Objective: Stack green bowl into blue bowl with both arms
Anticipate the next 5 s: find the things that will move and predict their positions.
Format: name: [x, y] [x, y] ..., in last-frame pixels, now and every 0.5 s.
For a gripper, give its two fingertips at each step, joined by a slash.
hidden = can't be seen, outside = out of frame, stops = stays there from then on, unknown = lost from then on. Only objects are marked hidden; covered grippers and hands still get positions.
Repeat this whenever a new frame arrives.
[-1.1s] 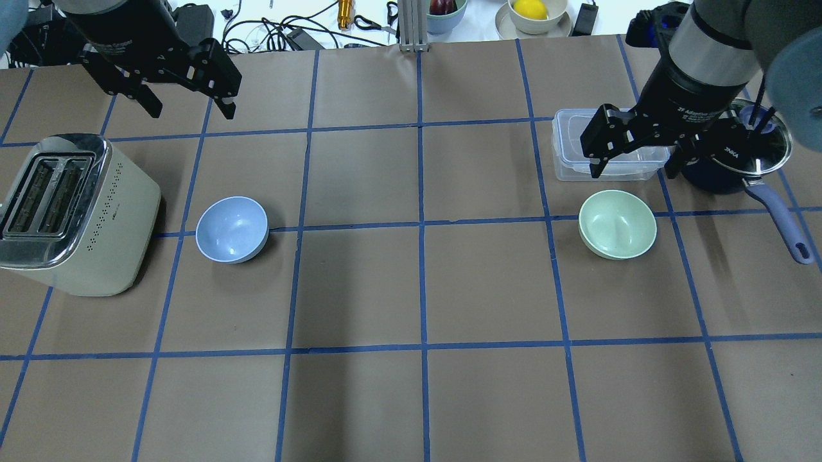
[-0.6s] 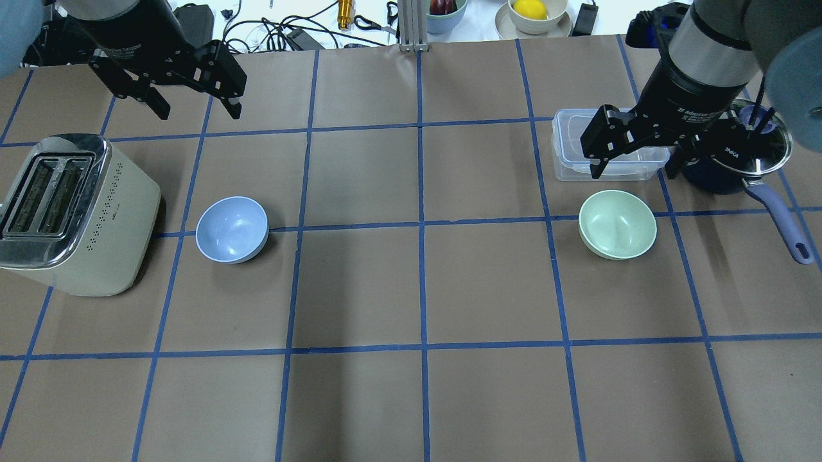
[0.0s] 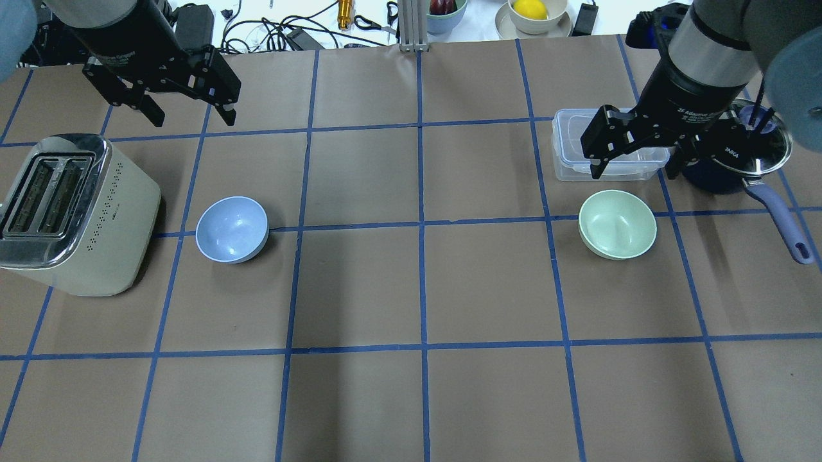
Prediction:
blue bowl: [231, 230] [231, 230] [231, 230] [237, 227] [276, 212] [315, 196] [361, 189] [390, 197] [401, 198] [410, 198] [410, 198]
green bowl: [618, 225] [618, 225] [618, 225] [618, 225] [618, 225] [619, 225] [620, 226] [623, 225] [614, 208] [596, 189] [524, 175]
robot's left gripper: [163, 138]/[226, 136] [192, 206]/[244, 200] [238, 234]/[285, 229] [246, 238]/[289, 238] [272, 229]/[282, 229] [311, 203]/[313, 203] [395, 184]/[397, 184] [425, 192]/[427, 192] [435, 191]/[439, 191] [378, 147]/[414, 142] [242, 120]/[295, 118]
robot's right gripper: [596, 173]/[664, 174] [626, 164]/[691, 166] [654, 161]/[709, 163] [642, 198]/[690, 200] [632, 216]/[677, 219] [628, 228]/[671, 230] [642, 237]/[650, 238] [653, 225]/[656, 226] [654, 206]/[657, 207] [625, 198]/[628, 198] [551, 183]/[553, 183]

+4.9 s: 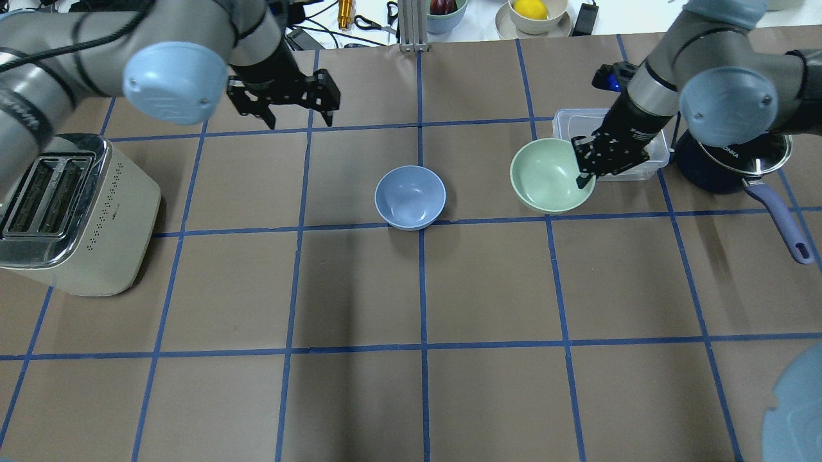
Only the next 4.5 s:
green bowl: [551, 176] [455, 174] [415, 181] [412, 183] [414, 193] stops
robot's left gripper: [277, 124]/[329, 121] [200, 126]/[259, 125] [173, 128]/[236, 129] [165, 130]/[230, 124] [165, 135]/[230, 128] [169, 137]/[234, 130] stops
robot's right gripper: [580, 185]/[583, 186] [485, 184]/[488, 185] [446, 195]/[448, 195] [443, 196]/[446, 197] [432, 183]/[462, 191] [452, 148]/[500, 160] [572, 132]/[630, 140] [610, 134]/[681, 139] [584, 146]/[655, 149] [578, 148]/[650, 150]

